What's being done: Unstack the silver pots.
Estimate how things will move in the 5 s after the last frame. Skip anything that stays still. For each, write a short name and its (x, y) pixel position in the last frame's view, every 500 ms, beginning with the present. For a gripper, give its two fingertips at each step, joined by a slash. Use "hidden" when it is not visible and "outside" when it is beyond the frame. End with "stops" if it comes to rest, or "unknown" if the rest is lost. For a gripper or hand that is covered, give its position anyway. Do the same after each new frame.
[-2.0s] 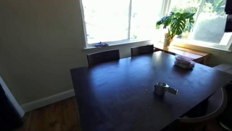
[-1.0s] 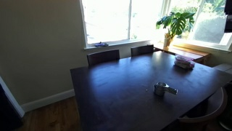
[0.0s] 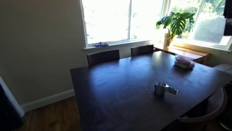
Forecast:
gripper: outside/(230, 33) outside/(230, 33) outside/(229, 34) (216, 38)/(214, 49) (204, 48)/(201, 60) (203, 47)/(201, 59) (203, 47)/(201, 59) (203, 47)/(201, 59) (203, 47)/(201, 59) (203, 47)/(201, 59) (202, 45)/(200, 55)

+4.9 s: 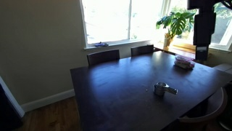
gripper: (203, 46)/(200, 58) (196, 42)/(193, 51) (177, 52)/(172, 61) (176, 54)/(171, 63) (185, 53)/(180, 59) (183, 55)/(179, 60) (171, 63)/(167, 69) (169, 66)/(164, 72) (172, 68)/(166, 73) (177, 75)/(171, 80) (176, 82)/(171, 87)

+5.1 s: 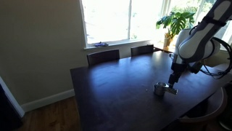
small silver measuring cup: (165, 87) (165, 87) (165, 87) (164, 86) (163, 84) (160, 82) (157, 79) (155, 76) (154, 73) (159, 72) (163, 73)
large silver measuring cup: (163, 90) (163, 90) (163, 90) (162, 89) (161, 89) (158, 87) (156, 86) (156, 87) stops
gripper: (176, 82)/(171, 88) (174, 85)/(170, 91) (173, 89)/(170, 92) (171, 89)/(170, 91) (170, 87)/(169, 89) (166, 85)/(165, 87) (163, 81)/(162, 83) (161, 78)/(160, 80) (161, 75)/(160, 77) (165, 74)/(164, 76) (171, 74)/(169, 76)

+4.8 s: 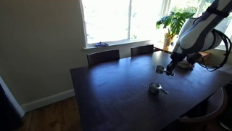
small silver measuring cup: (163, 71) (163, 75) (161, 82) stops
gripper: (170, 73)/(168, 75) (169, 78)/(167, 79) (167, 84)/(165, 85) (168, 84)/(165, 86) (170, 79)/(164, 83) (169, 78)/(163, 83) (170, 85)/(165, 90) (169, 87)/(164, 93) (168, 88)/(163, 93) (166, 87)/(161, 92) (163, 90)/(159, 93)

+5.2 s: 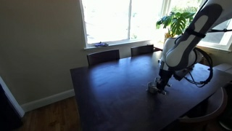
large silver measuring cup: (155, 88) (155, 88) (154, 84) (155, 85) (155, 87) stops
gripper: (162, 90)/(159, 93) (163, 89)/(161, 91) (161, 86)/(160, 88) (161, 87)/(160, 89) (163, 89)/(162, 91) (164, 84)/(160, 90) (159, 80)/(155, 86) (156, 80)/(153, 86) (154, 84)/(152, 89) (153, 88)/(153, 88) (153, 87)/(153, 88)

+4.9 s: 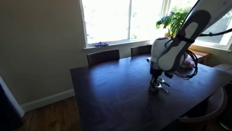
large silver measuring cup: (157, 87) (154, 83) (155, 85) (155, 85) (153, 85) stops
gripper: (153, 87)/(153, 88) (154, 83)/(154, 83) (156, 80)/(155, 80) (154, 80)/(154, 81) (154, 83)/(154, 84) (156, 83)/(154, 88) (154, 79)/(150, 86) (150, 79)/(147, 82) (149, 79)/(146, 84) (149, 81)/(147, 84) (150, 82)/(148, 85)

